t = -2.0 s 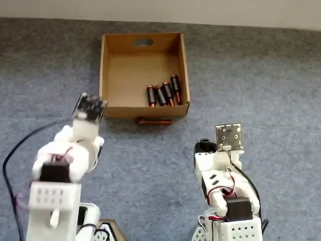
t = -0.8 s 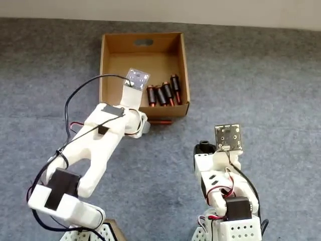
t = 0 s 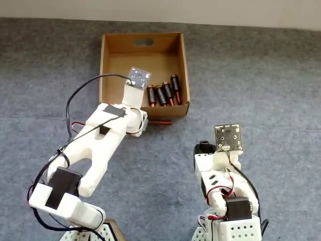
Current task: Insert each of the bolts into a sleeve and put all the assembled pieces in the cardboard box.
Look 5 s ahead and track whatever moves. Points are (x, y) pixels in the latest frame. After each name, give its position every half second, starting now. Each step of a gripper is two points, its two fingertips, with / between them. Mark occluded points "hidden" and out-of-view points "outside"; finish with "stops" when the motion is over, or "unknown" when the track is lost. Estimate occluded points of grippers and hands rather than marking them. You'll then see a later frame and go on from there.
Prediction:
copper bolt: (154, 122) (154, 120) (155, 123) (156, 126) (148, 142) (140, 158) (137, 165) stops
left gripper: (136, 121)/(143, 124) (142, 120)/(147, 123) (142, 121)/(147, 124) (142, 122)/(147, 125) (133, 133)/(139, 137) (123, 144)/(130, 149) (121, 152)/(131, 154) (124, 157)/(136, 153) (125, 158)/(137, 154) stops

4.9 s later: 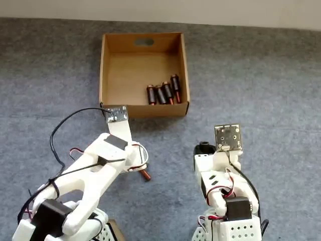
copper bolt: (137, 165) (132, 161) stops
left gripper: (126, 160)/(138, 156) (127, 154)/(136, 154) (128, 151)/(136, 153) stops

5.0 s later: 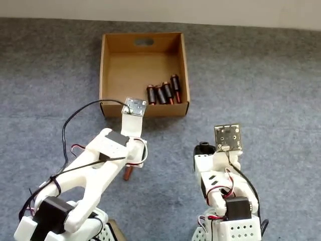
copper bolt: (132, 162) (133, 162) (134, 163) (134, 163) (130, 153) (132, 133) (139, 124) (154, 120) (162, 121) (167, 118) (172, 116)
black sleeve: (204, 148) (204, 148) (204, 149) (204, 149) (204, 149) (204, 149) (194, 131) (174, 128) (174, 129) (174, 129) (177, 127)
left gripper: (130, 152)/(139, 154) (132, 151)/(141, 153) (134, 150)/(142, 152) (134, 150)/(142, 152) (128, 141)/(137, 142) (125, 126)/(136, 126) (127, 117)/(141, 114) (140, 114)/(156, 111) (150, 114)/(166, 113) (155, 110)/(171, 110) (160, 106)/(176, 106)
right gripper: (198, 146)/(210, 146) (197, 147)/(210, 146) (197, 148)/(210, 147) (197, 148)/(210, 147) (197, 148)/(210, 147) (197, 148)/(210, 147) (186, 128)/(200, 126) (166, 126)/(181, 122) (166, 126)/(180, 123) (167, 126)/(180, 122) (169, 124)/(183, 120)

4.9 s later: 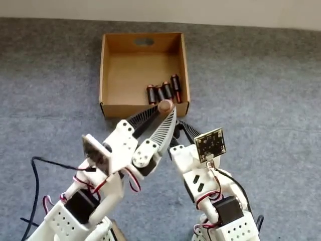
copper bolt: (171, 116) (175, 112) (165, 101) (176, 100) (178, 99) (180, 100) (181, 98) (183, 93) (185, 94) stops
black sleeve: (175, 129) (185, 120) stops
left gripper: (159, 106)/(175, 107) (164, 103)/(180, 104) (151, 93)/(168, 92) (163, 90)/(179, 90) (166, 90)/(182, 90) (168, 91)/(184, 90) (169, 88)/(185, 88) (173, 83)/(188, 83) (174, 83)/(189, 83) stops
right gripper: (167, 126)/(181, 122) (178, 117)/(192, 114) stops

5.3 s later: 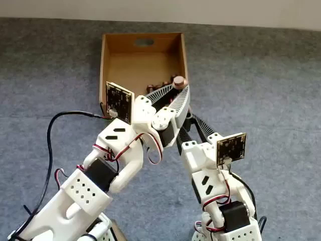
copper bolt: (184, 96) (184, 101) (186, 103) (190, 102) (193, 104) (192, 111) (192, 118) (192, 123) (192, 123) (192, 123) (196, 117)
black sleeve: (187, 121) (187, 121) (187, 121) (189, 120) (190, 120) (191, 120) (191, 121) (192, 121) (192, 120) (192, 120) (196, 114)
left gripper: (174, 85)/(189, 86) (173, 90)/(188, 91) (176, 93)/(191, 94) (184, 92)/(198, 95) (189, 93)/(201, 98) (188, 101)/(200, 106) (187, 106)/(202, 114) (185, 107)/(206, 119) (178, 109)/(202, 125) (111, 113)/(117, 114) (81, 123)/(84, 123)
right gripper: (179, 118)/(194, 115) (179, 118)/(194, 115) (180, 118)/(195, 115) (181, 117)/(196, 115) (182, 117)/(197, 115) (183, 117)/(198, 115) (183, 117)/(199, 115) (184, 117)/(200, 115) (184, 116)/(201, 115) (184, 116)/(201, 116) (188, 110)/(207, 109)

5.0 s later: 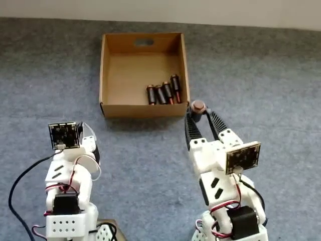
copper bolt: (196, 117) (176, 106) (157, 96) (137, 85) (137, 90) (139, 95) (143, 97) stops
black sleeve: (196, 114) (176, 104) (157, 93) (137, 83) (137, 88) (138, 93) (142, 95) stops
right gripper: (188, 110)/(207, 109) (169, 102)/(185, 100) (150, 93)/(164, 91) (131, 84)/(142, 81) (131, 90)/(142, 87) (133, 93)/(144, 92) (133, 95)/(147, 93) (146, 86)/(163, 86) (171, 63)/(190, 64) (183, 87)/(197, 87) (192, 122)/(199, 122)

